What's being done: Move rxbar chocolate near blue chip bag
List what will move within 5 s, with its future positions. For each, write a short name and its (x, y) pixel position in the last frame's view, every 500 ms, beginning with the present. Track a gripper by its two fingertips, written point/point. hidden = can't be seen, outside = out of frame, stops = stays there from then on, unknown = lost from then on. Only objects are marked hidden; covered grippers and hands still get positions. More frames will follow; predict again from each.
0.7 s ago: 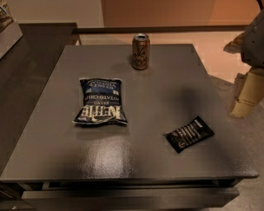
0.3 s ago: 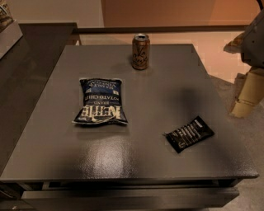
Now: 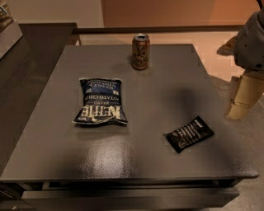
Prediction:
black RXBAR chocolate bar: (189, 134) (189, 134) (189, 134) (189, 134) (189, 134) (189, 134) (189, 135) (189, 133) (187, 131) (183, 128) (174, 120)
robot gripper: (217, 52)/(229, 118) (203, 67)/(222, 135) (194, 82)/(220, 148) (189, 93)/(221, 156) (187, 96)/(219, 159) (185, 101)/(216, 160) (184, 113)/(205, 153) (184, 122)/(196, 143) (184, 121)/(193, 138) (181, 118)/(189, 135) (174, 110)/(180, 126)

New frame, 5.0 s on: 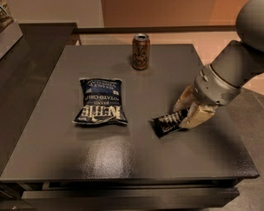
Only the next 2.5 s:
black RXBAR chocolate bar: (174, 120) (167, 110) (160, 104) (154, 102) (148, 104) (144, 105)
robot gripper: (174, 110)/(180, 126) (166, 100)/(171, 115) (159, 94)/(163, 108) (153, 92)/(156, 106) (147, 94)/(150, 108) (143, 96)/(146, 109)

